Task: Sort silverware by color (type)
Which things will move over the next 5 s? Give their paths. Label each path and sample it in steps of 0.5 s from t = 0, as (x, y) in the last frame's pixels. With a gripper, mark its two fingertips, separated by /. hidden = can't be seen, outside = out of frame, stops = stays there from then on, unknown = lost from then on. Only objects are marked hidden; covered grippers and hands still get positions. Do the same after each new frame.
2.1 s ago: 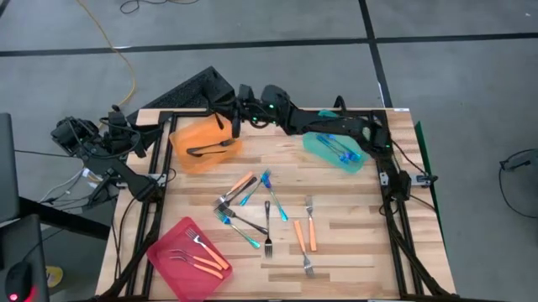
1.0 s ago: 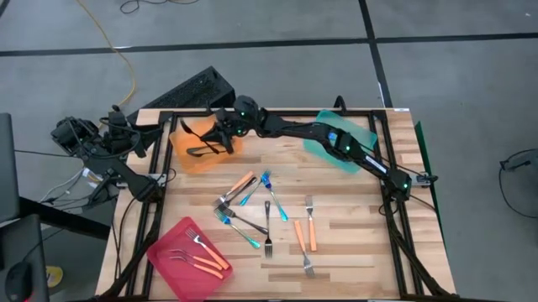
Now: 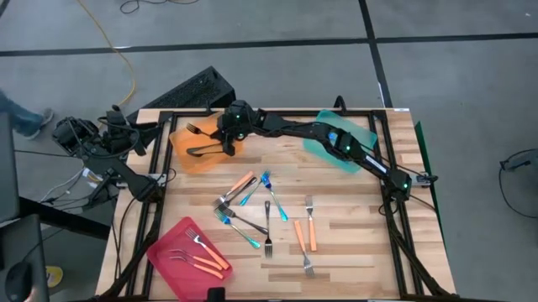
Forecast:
orange plastic tray: (206, 143) (206, 143) (205, 143) (210, 143) (213, 144) (216, 145) stops
black fork: (204, 134) (210, 138) (209, 149) (211, 153) (213, 155) stops
black fork: (212, 146) (212, 146) (211, 146) (214, 153) (216, 156) (219, 155) stops
black fork: (206, 153) (206, 153) (206, 153) (210, 154) (213, 156) (215, 158) stops
robot's right gripper: (211, 137)/(211, 136) (216, 139)/(216, 139) (215, 148)/(215, 147) (219, 155)/(219, 154) (219, 155)/(218, 153) (215, 150)/(214, 143) (243, 113)/(243, 113) (262, 125)/(262, 125) (250, 125)/(250, 125) (252, 126)/(252, 126) (245, 146)/(245, 145)

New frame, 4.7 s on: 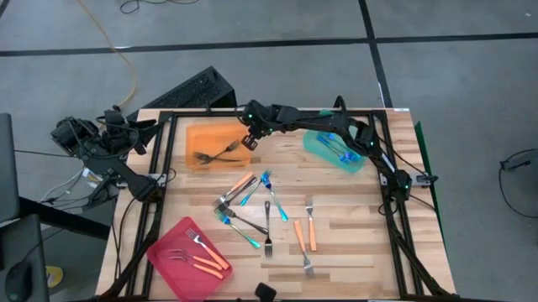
orange plastic tray: (219, 147) (219, 147) (216, 146) (214, 145) (212, 143) stops
black fork: (220, 154) (220, 154) (218, 152) (216, 151) (214, 150) stops
robot's right gripper: (251, 131)/(251, 131) (244, 154)/(244, 154) (250, 168)/(250, 168) (242, 148)/(242, 148) (248, 134)/(248, 134) (244, 135)/(244, 135) (242, 133)/(242, 133) (244, 128)/(244, 128) (243, 136)/(243, 136) (251, 155)/(251, 155) (239, 142)/(239, 142)

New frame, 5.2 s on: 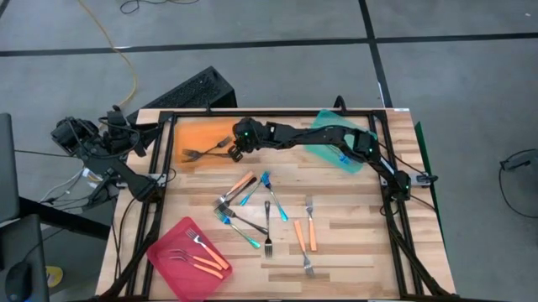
orange plastic tray: (207, 143) (213, 146) (216, 148) (218, 149) (213, 149) (206, 148) stops
black fork: (207, 155) (211, 157) (214, 163) (216, 162) (213, 160) (207, 158) stops
robot's left gripper: (158, 125)/(162, 128) (158, 125)/(163, 128) (158, 124)/(162, 128) (158, 124)/(162, 127) (157, 123)/(162, 127) (157, 123)/(162, 127) (157, 123)/(162, 127) (158, 124)/(162, 128) (158, 124)/(162, 128) (175, 156)/(176, 156) (175, 164)/(175, 164)
robot's right gripper: (234, 144)/(234, 144) (240, 153)/(240, 153) (241, 167)/(241, 167) (257, 151)/(257, 151) (244, 139)/(244, 139) (230, 126)/(230, 126) (215, 151)/(215, 151) (224, 167)/(224, 167) (218, 163)/(218, 163) (229, 134)/(229, 133) (260, 101)/(260, 101)

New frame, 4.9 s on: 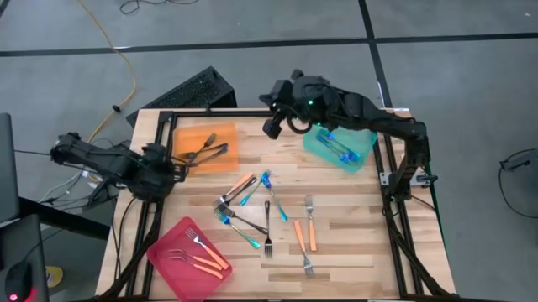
robot's left gripper: (175, 165)/(175, 165) (183, 156)/(183, 156) (184, 166)/(184, 166) (195, 176)/(195, 176) (204, 162)/(204, 162) (207, 151)/(207, 151) (196, 137)/(196, 137) (192, 138)/(192, 138) (193, 138)/(193, 138) (196, 142)/(196, 142) (196, 150)/(196, 150)
robot's right gripper: (258, 101)/(258, 100) (259, 104)/(259, 104) (260, 110)/(260, 110) (263, 119)/(263, 119) (251, 154)/(251, 154) (237, 169)/(237, 169) (226, 171)/(226, 171) (221, 165)/(221, 165) (228, 168)/(228, 168) (226, 158)/(226, 158) (238, 146)/(238, 146)

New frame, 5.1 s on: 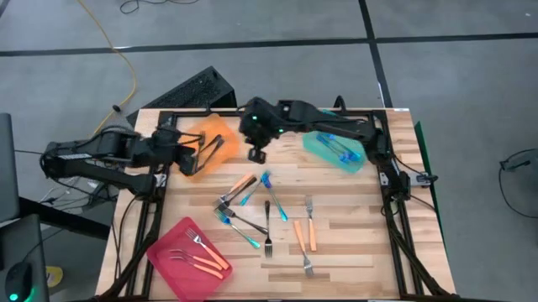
iridescent blue fork: (274, 196) (274, 196) (274, 196) (274, 196) (274, 196) (274, 196) (274, 196) (274, 196) (275, 193) (279, 183) (289, 148)
robot's left gripper: (195, 150)/(195, 150) (190, 153)/(190, 153) (193, 161)/(193, 161) (197, 169)/(197, 169) (201, 172)/(201, 172) (204, 181)/(204, 181) (202, 181)/(202, 181) (203, 183)/(203, 183) (205, 184)/(205, 184) (205, 180)/(205, 180) (204, 177)/(204, 177)
robot's right gripper: (244, 144)/(244, 144) (303, 153)/(303, 153) (318, 191)/(319, 191) (297, 206)/(298, 204) (274, 194)/(279, 188) (269, 191)/(274, 186) (268, 191)/(273, 185) (271, 196)/(276, 191) (274, 196)/(274, 196) (272, 185)/(273, 184) (284, 146)/(284, 146)

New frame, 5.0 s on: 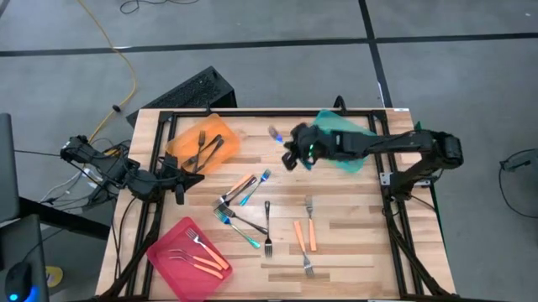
iridescent blue fork: (289, 148) (321, 122) (335, 131) (332, 143) (331, 149) (335, 149) stops
robot's left gripper: (204, 177)/(204, 177) (203, 176)/(203, 176) (200, 166)/(200, 166) (200, 166)/(200, 166) (200, 167)/(200, 167) (200, 168)/(200, 168) (200, 167)/(200, 167) (200, 167)/(200, 167) (200, 167)/(200, 167) (200, 169)/(200, 169) (201, 172)/(201, 172)
robot's right gripper: (284, 146)/(284, 146) (315, 120)/(316, 119) (328, 126)/(328, 126) (324, 142)/(324, 142) (322, 149)/(322, 148) (327, 149)/(328, 149) (330, 153)/(331, 152) (331, 155)/(332, 154) (324, 144)/(327, 141) (310, 134)/(312, 129) (306, 168)/(310, 163)

